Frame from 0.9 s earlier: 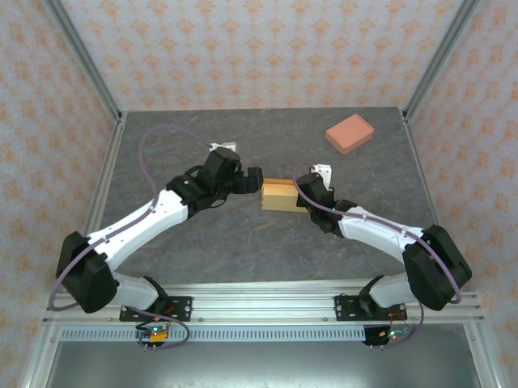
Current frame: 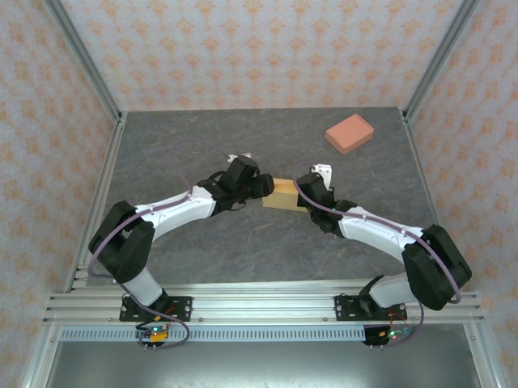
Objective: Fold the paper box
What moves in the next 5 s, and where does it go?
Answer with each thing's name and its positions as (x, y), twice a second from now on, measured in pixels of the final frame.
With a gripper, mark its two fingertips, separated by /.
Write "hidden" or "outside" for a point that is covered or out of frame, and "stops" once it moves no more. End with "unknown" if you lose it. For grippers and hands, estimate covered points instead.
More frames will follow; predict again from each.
yellow paper box: (286, 195) (287, 191) (287, 188) (287, 188) (289, 199) (284, 199) (272, 189) (267, 184) (267, 183) (262, 165) (260, 157)
robot's left gripper: (250, 187)/(268, 183) (249, 191)/(266, 187) (250, 189)/(268, 185) (250, 189)/(268, 185) (246, 199)/(268, 201) (240, 199)/(264, 201) (205, 205)/(229, 198) (178, 204)/(206, 195) (166, 207)/(193, 195) (164, 210)/(192, 198) (154, 208)/(183, 198)
robot's right gripper: (312, 187)/(313, 187) (310, 190)/(323, 191) (307, 175)/(323, 177) (310, 179)/(326, 181) (317, 173)/(327, 186) (311, 197)/(319, 216) (288, 184)/(300, 194) (285, 177)/(302, 181) (261, 202)/(279, 205) (254, 173)/(271, 176) (261, 162)/(287, 166)

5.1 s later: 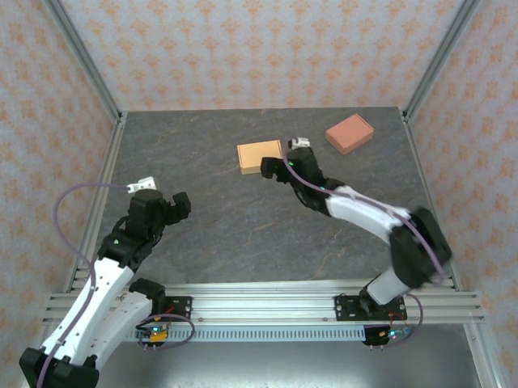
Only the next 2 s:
robot's left gripper: (151, 205)/(181, 196) (159, 192)/(191, 196) (164, 192)/(193, 196) (164, 181)/(191, 182) (163, 180)/(191, 181)
robot's right gripper: (267, 160)/(294, 162) (351, 166)/(384, 173) (355, 187)/(383, 195) (351, 177)/(378, 183) (351, 177)/(377, 183)

